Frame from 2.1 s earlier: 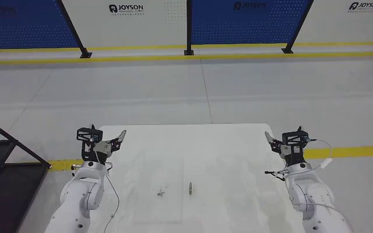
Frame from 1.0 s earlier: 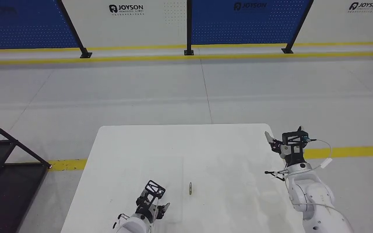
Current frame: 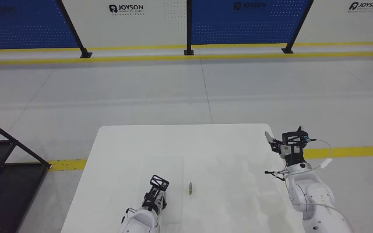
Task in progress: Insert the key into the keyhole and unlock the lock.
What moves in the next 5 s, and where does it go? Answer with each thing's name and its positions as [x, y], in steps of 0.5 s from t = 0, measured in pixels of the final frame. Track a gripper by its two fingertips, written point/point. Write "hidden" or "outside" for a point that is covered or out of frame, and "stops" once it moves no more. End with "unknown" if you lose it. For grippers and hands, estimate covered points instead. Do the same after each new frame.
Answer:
robot's left gripper: [156, 188]/[167, 194] [157, 189]/[164, 193] [159, 190]/[163, 192] [160, 190]/[161, 190] [163, 182]/[164, 183] [161, 184]/[161, 184] stops
robot's right gripper: [264, 132]/[300, 128] [264, 132]/[300, 128] [264, 132]/[300, 128] [263, 132]/[300, 128] [263, 132]/[300, 128] [243, 149]/[276, 137] [197, 216]/[217, 186] [180, 211]/[203, 184] [180, 198]/[203, 178] [185, 190]/[193, 183] [189, 182]/[189, 181]

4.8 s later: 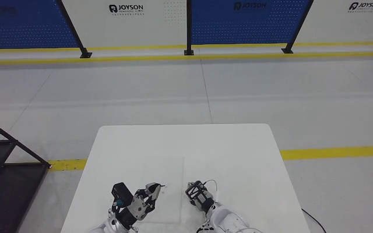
small silver key: [161, 186] [164, 183] [167, 180] [168, 179] [169, 177] [176, 176] [180, 176] [182, 176] stops
brass padlock: [191, 188] [195, 178] [199, 172] [201, 173] [200, 171] [197, 171] [195, 172] stops
robot's left gripper: [162, 185]/[162, 185] [162, 180]/[162, 180] [166, 178]/[166, 178] [167, 176]/[167, 176] [168, 176]/[168, 177] [174, 176]/[174, 176] [176, 174]/[176, 175] [177, 174]/[177, 174] [177, 169]/[179, 182] [177, 171]/[179, 181] [179, 176]/[179, 176]
robot's right gripper: [189, 185]/[189, 185] [192, 169]/[193, 168] [199, 171]/[200, 170] [198, 171]/[198, 171] [199, 168]/[199, 168] [195, 168]/[195, 168] [193, 170]/[193, 169] [190, 171]/[190, 170] [192, 171]/[192, 170] [193, 170]/[193, 170] [190, 171]/[190, 171]

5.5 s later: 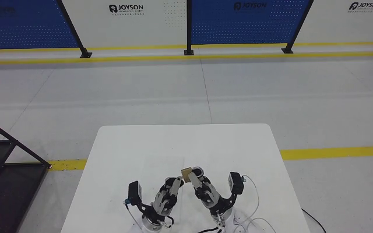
small silver key: [184, 178] [184, 179] [184, 181] [185, 183] [184, 183] [184, 183] [184, 181] [178, 183] [168, 198] stops
brass padlock: [191, 174] [191, 175] [191, 177] [191, 178] [191, 179] [193, 179] [192, 177] [183, 177] [171, 192] stops
robot's left gripper: [180, 178]/[180, 179] [180, 183]/[180, 184] [180, 185]/[180, 185] [183, 185]/[183, 185] [184, 186]/[184, 187] [185, 186]/[185, 186] [173, 179]/[188, 192] [128, 174]/[160, 198] [117, 174]/[151, 196] stops
robot's right gripper: [189, 172]/[189, 171] [188, 175]/[188, 174] [186, 176]/[187, 175] [187, 177]/[187, 176] [187, 178]/[187, 177] [187, 179]/[187, 178] [192, 174]/[192, 173] [176, 179]/[176, 179] [166, 194]/[166, 194] [159, 202]/[174, 188] [172, 195]/[194, 174]

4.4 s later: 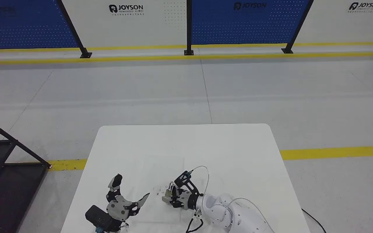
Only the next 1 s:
robot's right gripper: [160, 200]/[171, 190] [166, 198]/[187, 177] [190, 191]/[214, 168]

